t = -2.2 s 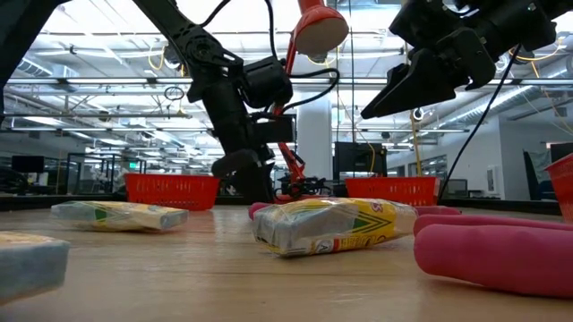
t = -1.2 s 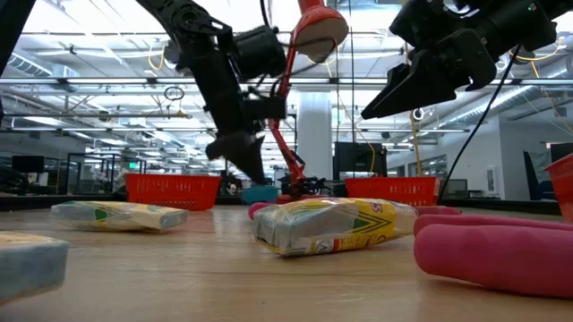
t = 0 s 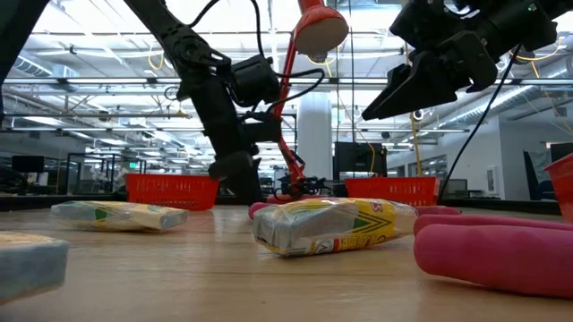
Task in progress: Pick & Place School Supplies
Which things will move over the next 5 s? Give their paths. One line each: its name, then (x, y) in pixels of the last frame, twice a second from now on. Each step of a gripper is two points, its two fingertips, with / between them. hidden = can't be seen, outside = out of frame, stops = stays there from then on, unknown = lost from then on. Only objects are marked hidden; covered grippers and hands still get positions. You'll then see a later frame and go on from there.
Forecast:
teal eraser: hidden hidden hidden hidden hidden (227, 158) (184, 161) hidden hidden hidden hidden
robot's left gripper: (263, 203)/(260, 210) (271, 196)/(271, 201) (276, 204)/(278, 207) (278, 221)/(279, 224) (265, 204)/(265, 205) (228, 165)/(229, 166) (187, 173)/(188, 174) (173, 188)/(177, 189) (179, 166)/(183, 168) (106, 132)/(94, 123) (6, 151)/outside

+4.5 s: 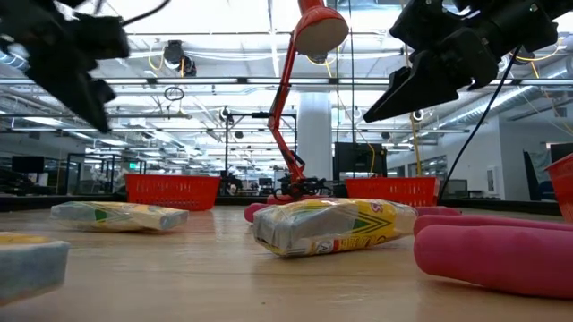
robot's left gripper: (106, 132)/(94, 123) (6, 151)/outside outside outside outside outside outside (4, 232)/(4, 232) (19, 169)/(11, 168) outside outside
robot's right gripper: (374, 112)/(366, 116) (379, 105)/(368, 111) (395, 91)/(379, 100) (396, 89)/(381, 100) (395, 92)/(381, 101) (395, 99)/(382, 106) stops

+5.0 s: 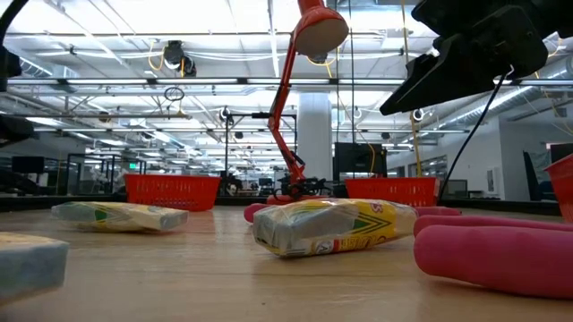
teal eraser: hidden hidden (86, 186) (178, 147) (182, 101) (177, 140) (174, 171) hidden hidden hidden hidden
yellow taped crayon box: (119, 216) (129, 216) (153, 216) stops
robot's left gripper: outside outside (97, 183)/(92, 186) (184, 142)/(181, 142) (187, 98)/(186, 98) (182, 141)/(184, 140) (174, 179)/(175, 179) (173, 182)/(178, 182) (193, 162)/(195, 159) (205, 133)/(198, 127) (206, 131)/(203, 131)
robot's right gripper: (396, 103)/(383, 108) (396, 104)/(383, 108) (396, 103)/(383, 108) (396, 103)/(383, 107) (395, 101)/(381, 105) (393, 99)/(379, 103) (392, 98)/(379, 102) (385, 101)/(375, 104) (377, 102)/(369, 104) (383, 103)/(373, 105) (370, 115)/(363, 114)

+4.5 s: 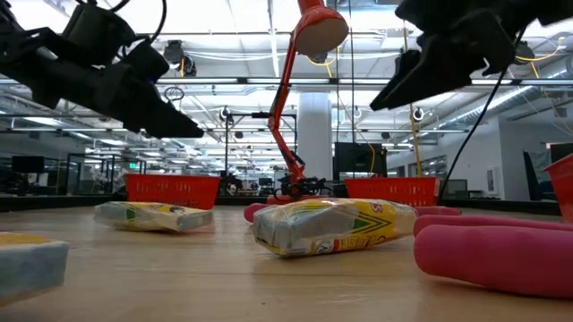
pink-handled scissors: (424, 215) (424, 215) (424, 215) (424, 215) (414, 215) (378, 189) (386, 122) (484, 95) (534, 127) (569, 170) hidden
red plastic basket: (566, 187) (566, 187) (566, 187) (566, 187) (566, 187) (566, 187) (566, 187) (566, 187) (567, 186) (568, 185) (554, 189)
robot's left gripper: (205, 133)/(198, 127) (206, 131)/(203, 131) (207, 128)/(206, 127) (207, 129)/(206, 126) (207, 129)/(206, 127) (206, 133)/(204, 130) (204, 137)/(202, 135) (201, 142)/(200, 140) stops
robot's right gripper: (383, 103)/(373, 105) (370, 115)/(363, 114) (397, 159)/(378, 165) (409, 202)/(386, 196) (385, 229)/(372, 219) (347, 190)/(346, 189) (361, 126)/(360, 125) (440, 102)/(439, 101) outside outside outside

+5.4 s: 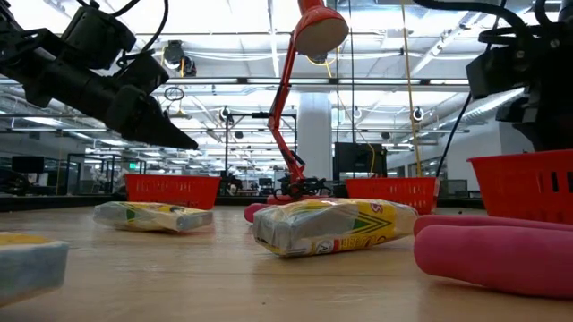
pink-handled scissors: (281, 214) (281, 214) (281, 214) (281, 214) (281, 214) (283, 214) (290, 203) (328, 177) (409, 134) (503, 95) (553, 127)
robot's left gripper: (199, 147)/(197, 145) (199, 147)/(196, 146) (200, 145)/(198, 142) (202, 138)/(195, 133) (203, 132)/(195, 127) (203, 132)/(195, 127) (203, 132)/(195, 127) (203, 133)/(195, 128) (201, 137)/(193, 133) stops
robot's right gripper: outside/(560, 205) (539, 178)/(520, 175) (367, 72)/(360, 84) (284, 125)/(290, 154) (293, 189)/(304, 199) (286, 217)/(300, 221) (297, 223)/(299, 223) (296, 172)/(298, 172) (388, 119)/(389, 119) (516, 92)/(515, 92) outside

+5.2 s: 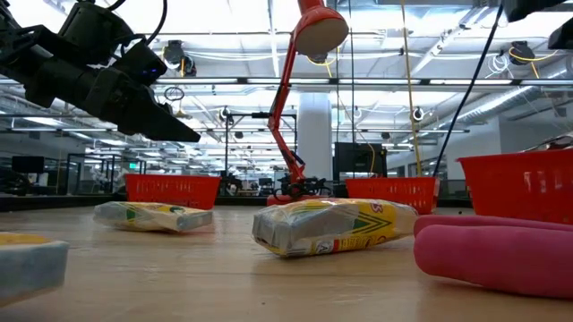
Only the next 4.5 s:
pink-handled scissors: (517, 253) (517, 253) (517, 253) (517, 253) (517, 253) (516, 241) (511, 181) (506, 121) (515, 85) (534, 85)
robot's right gripper: outside outside outside/(571, 131) (517, 60)/(489, 101) (541, 150)/(498, 181) (564, 252)/(511, 254) (540, 239)/(532, 240) (462, 134)/(455, 141) (484, 117)/(480, 117) (527, 124)/(523, 123)

